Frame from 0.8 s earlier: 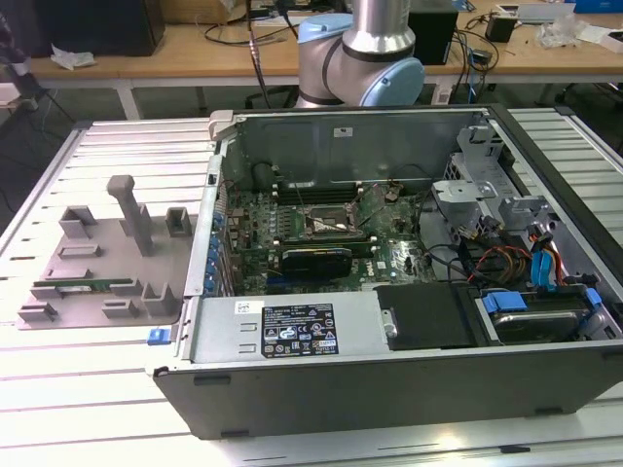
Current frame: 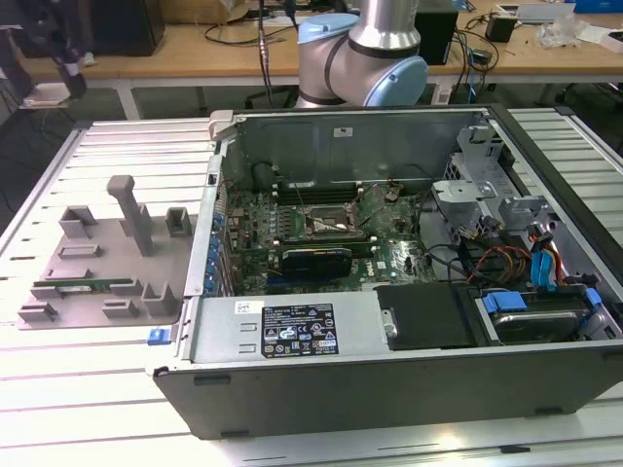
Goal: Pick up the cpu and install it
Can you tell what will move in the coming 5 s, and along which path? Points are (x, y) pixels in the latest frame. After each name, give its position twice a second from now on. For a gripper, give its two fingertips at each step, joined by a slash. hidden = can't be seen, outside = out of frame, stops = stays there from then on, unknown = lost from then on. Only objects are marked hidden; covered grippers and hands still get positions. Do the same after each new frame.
silver CPU chip: (46, 95) (77, 96) (108, 97) (139, 98) (170, 100) (196, 104) (220, 110) (243, 117) (257, 126) (271, 136) (285, 145)
gripper: (77, 105)/(33, 107) (106, 105)/(62, 107) (133, 105)/(89, 107) (165, 105)/(122, 107) (196, 109)/(153, 110) (227, 116)/(186, 117) (246, 120)/(205, 122) (266, 126)/(226, 127) (288, 132)/(249, 133) (307, 140)/(269, 141) (316, 150)/(279, 151)

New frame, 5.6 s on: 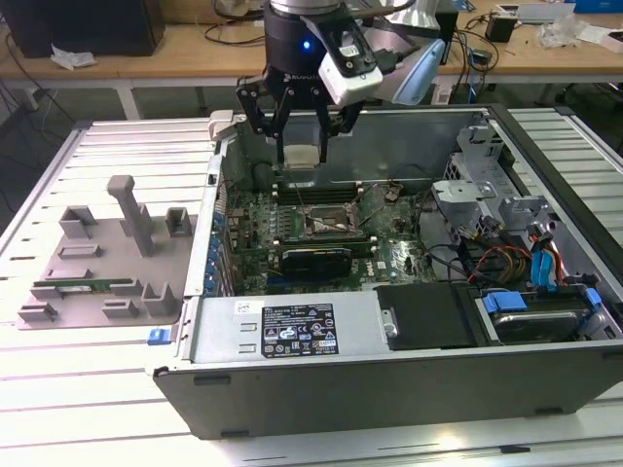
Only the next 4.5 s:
silver CPU chip: (302, 157) (308, 163) (314, 170) (321, 176) (328, 182) (328, 185) (328, 190) (327, 195) stops
gripper: (320, 165)/(284, 166) (321, 171)/(286, 172) (329, 179)/(295, 180) (337, 184)/(303, 184) (344, 188)/(311, 189) (344, 190)/(312, 191) (343, 195)/(312, 196) (342, 201)/(312, 202) stops

